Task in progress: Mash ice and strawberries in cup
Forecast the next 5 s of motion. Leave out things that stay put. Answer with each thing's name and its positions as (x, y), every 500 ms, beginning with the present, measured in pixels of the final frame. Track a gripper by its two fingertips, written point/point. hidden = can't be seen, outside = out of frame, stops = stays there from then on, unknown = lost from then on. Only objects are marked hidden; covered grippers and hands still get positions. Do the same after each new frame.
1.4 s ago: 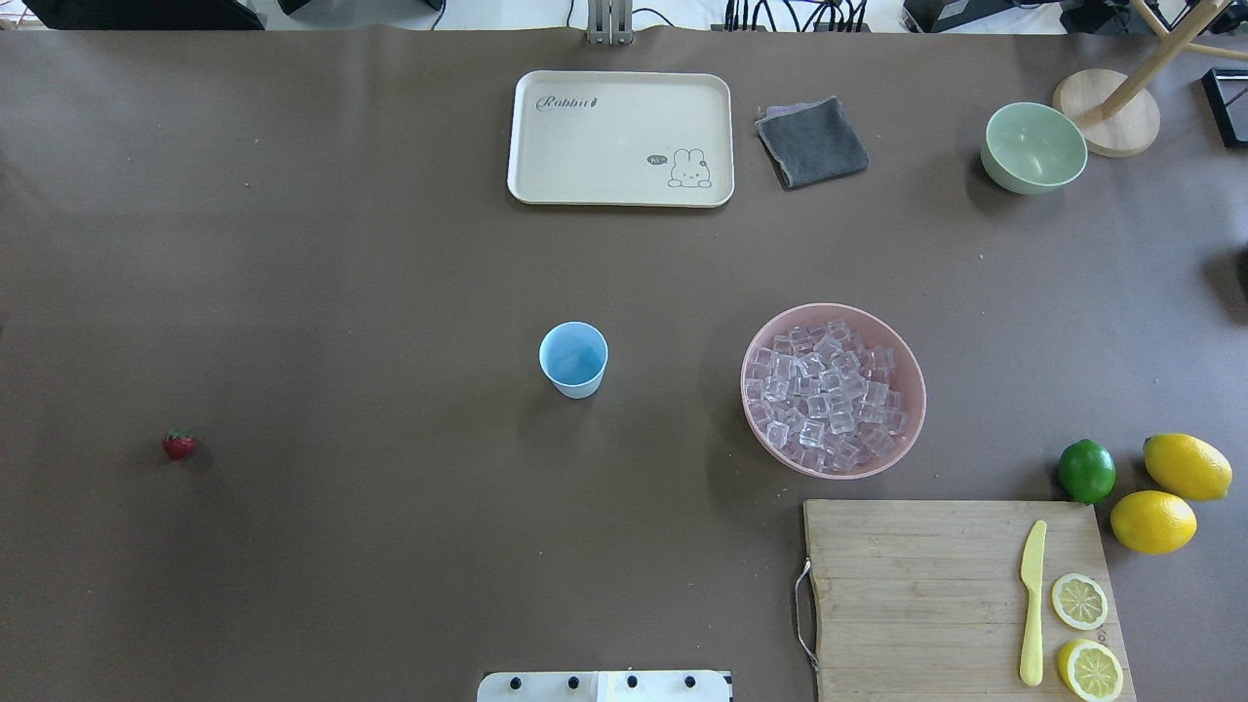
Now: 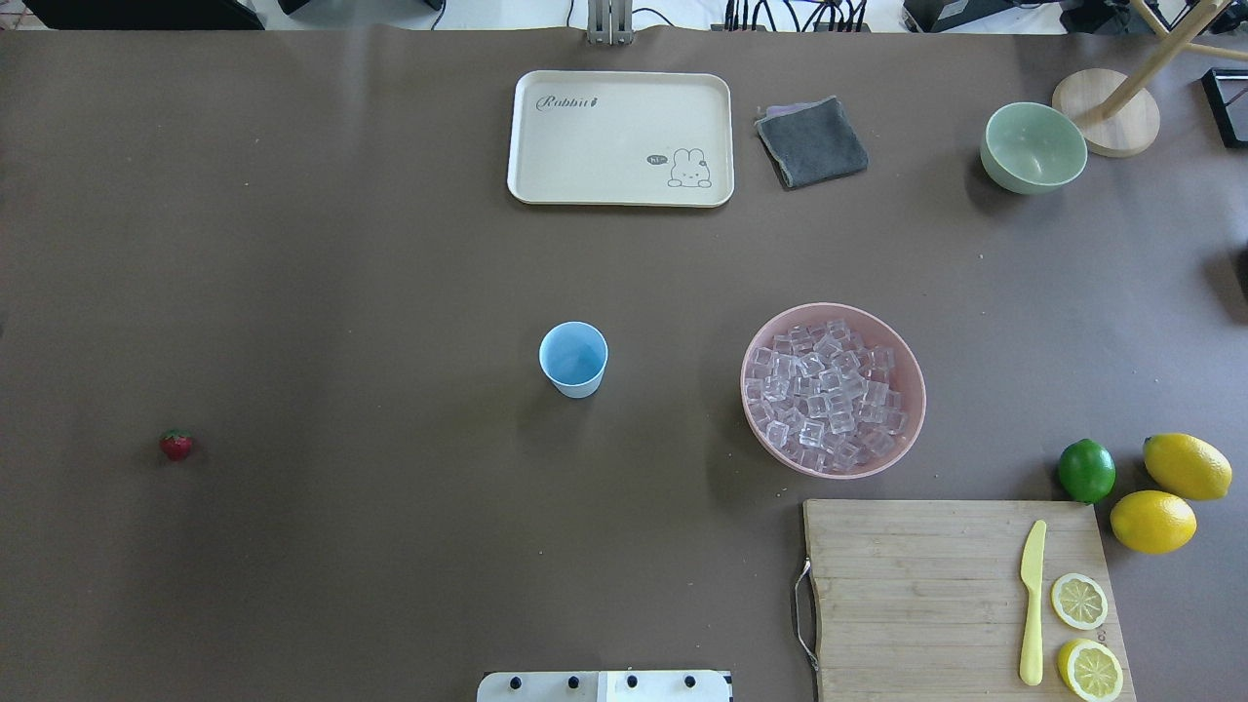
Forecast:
robot's right gripper: outside (1140, 208)/(1229, 200) (993, 262)/(1078, 249) (880, 305)/(963, 304) (821, 368)/(903, 370) (796, 411)/(873, 412) (783, 432)/(856, 432) (790, 419)/(856, 419) (800, 418)/(844, 419) (792, 425)/(836, 426) (798, 430)/(839, 431)

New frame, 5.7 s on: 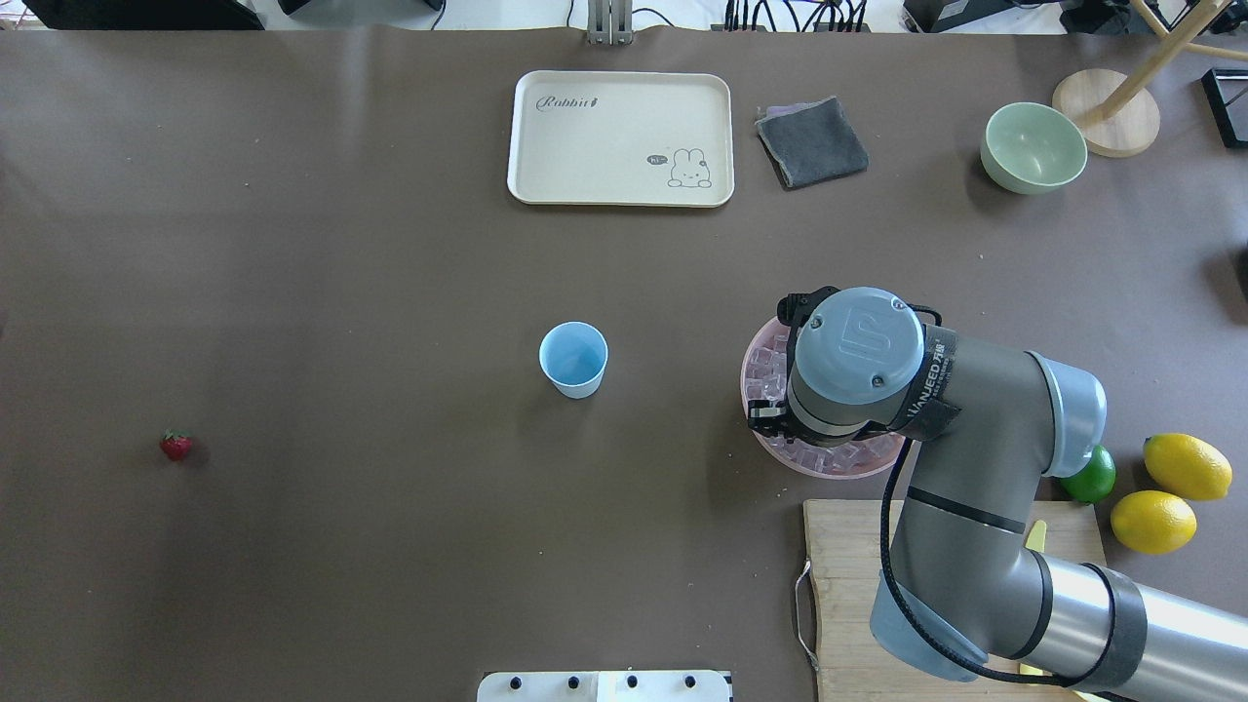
robot's right gripper: (789, 432)/(822, 433) (800, 416)/(822, 418) (754, 379)/(776, 378) (644, 330)/(666, 329) (582, 312)/(604, 311) (562, 335)/(584, 334) (553, 362)/(580, 361) (575, 340)/(619, 340) (709, 360)/(754, 364) (766, 362)/(813, 379) (768, 389)/(812, 408)

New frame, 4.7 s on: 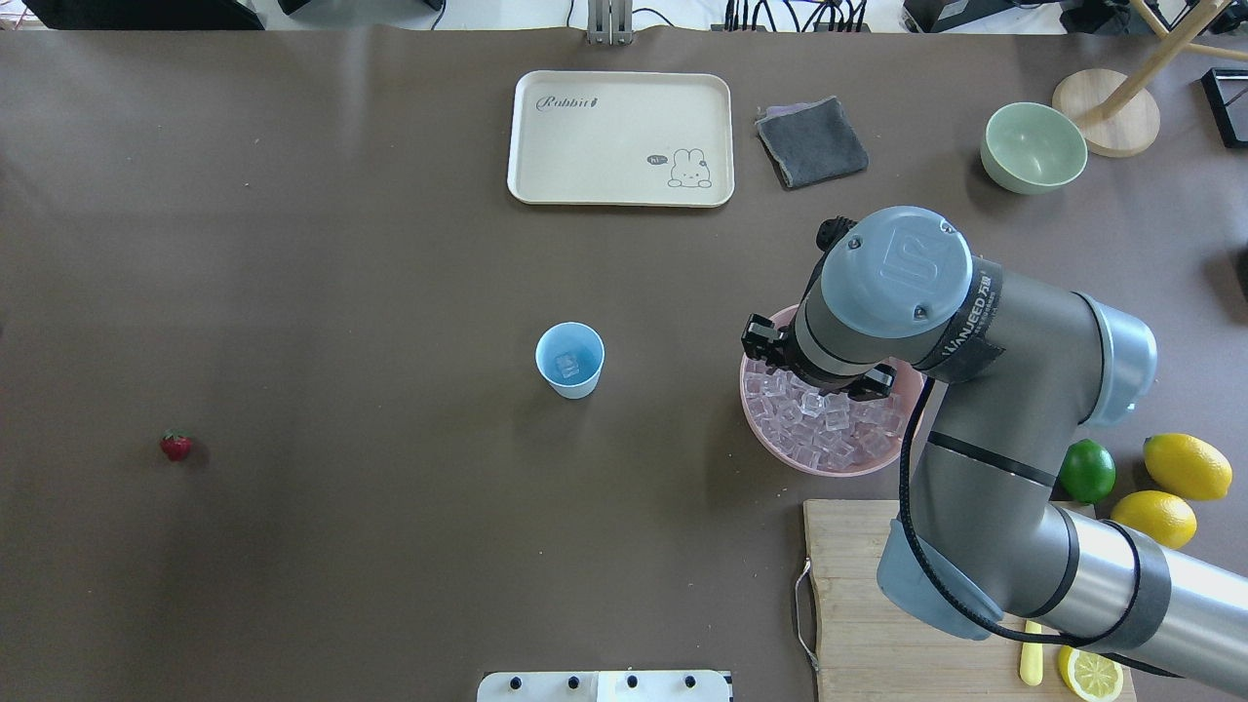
clear ice cube: (776, 433) (776, 433) hidden hidden hidden (752, 367) (663, 317) (612, 323) (576, 332) (577, 349) (579, 367)
robot's right gripper: (772, 368)/(818, 386) (761, 404)/(805, 422) (757, 420)/(797, 435) (761, 423)/(793, 435) (770, 419)/(787, 425) (752, 358)/(771, 364) (645, 305)/(663, 311) (583, 313)/(602, 316) (568, 322)/(586, 324) (559, 322)/(583, 325) (556, 319)/(609, 326)

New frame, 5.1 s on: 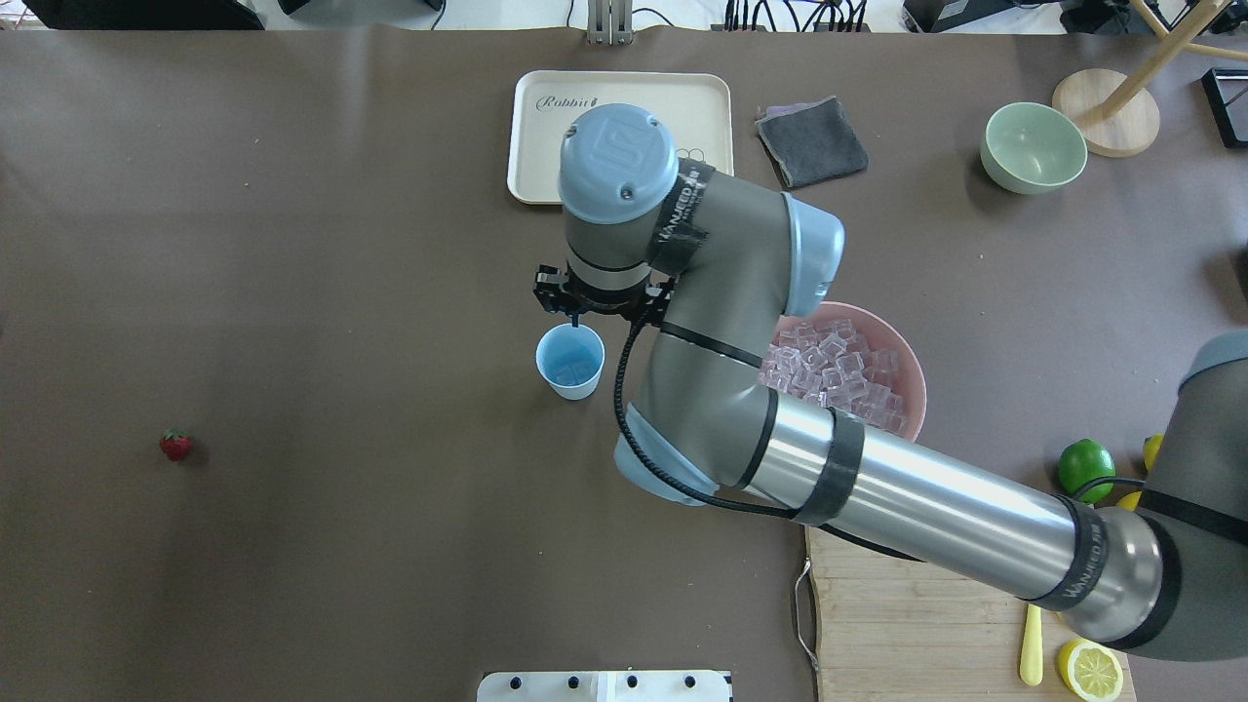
clear ice cube: (798, 406) (798, 406) (798, 406) (798, 406) (798, 406) (798, 406) (798, 399) (798, 385) (748, 355) (620, 325) (571, 324)
robot's right gripper: (579, 318)/(632, 325) (738, 336)/(791, 345) (780, 382)/(833, 389) (779, 401)/(829, 405) (790, 390)/(832, 392) (787, 395)/(828, 396) (794, 399)/(820, 400) (800, 383)/(819, 384) (733, 347)/(753, 348) (602, 317)/(621, 320) (541, 314)/(559, 318)

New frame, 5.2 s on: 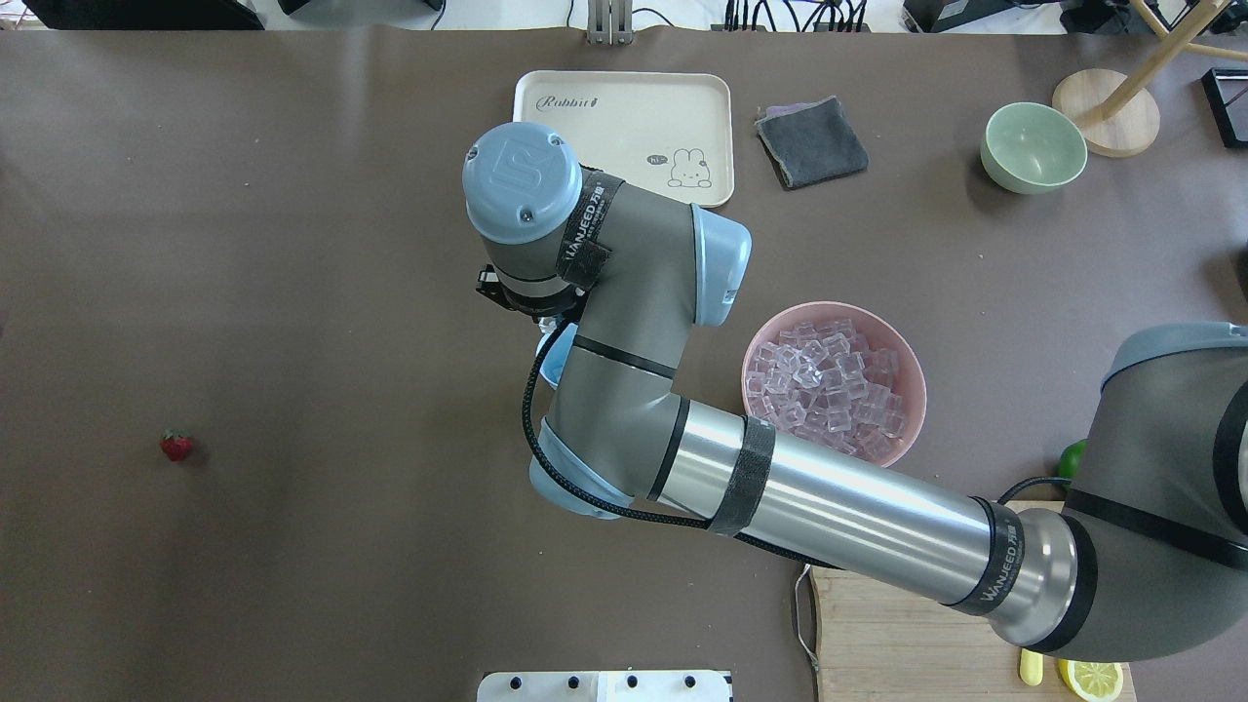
clear ice cube: (546, 324) (559, 336) (564, 352) stops
robot's left gripper: outside outside outside outside outside outside (23, 286)/(99, 294) (30, 339)/(96, 355) (60, 352)/(129, 364) (120, 379)/(190, 387) (146, 415)/(215, 424)
robot's right gripper: (542, 317)/(560, 321) (554, 325)/(573, 329) (550, 336)/(585, 343) (634, 331)/(709, 336) (813, 273)/(895, 262) (986, 220)/(1067, 200) (1133, 207)/(1214, 186) (1244, 221)/outside outside outside outside

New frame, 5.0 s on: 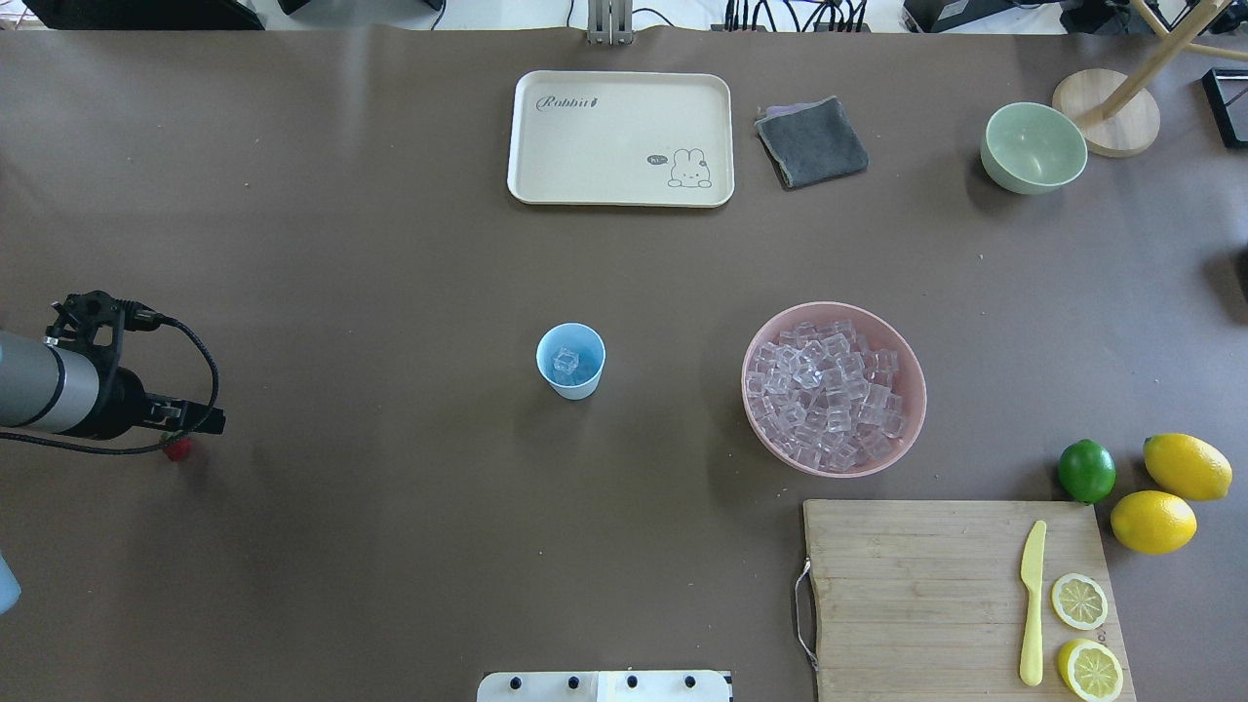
red strawberry: (177, 447) (177, 447) (177, 447) hidden (336, 386) (455, 368) (534, 349) (558, 352) (566, 363) (574, 373) (575, 374)
robot's left gripper: (145, 413)/(214, 423) (149, 430)/(211, 441) (163, 440)/(188, 444) (193, 434)/(218, 437) (325, 371)/(352, 374) (445, 359)/(474, 360) (525, 338)/(552, 338) (544, 343)/(571, 343) (544, 345)/(571, 344) (524, 341)/(596, 339) (418, 323)/(495, 322)

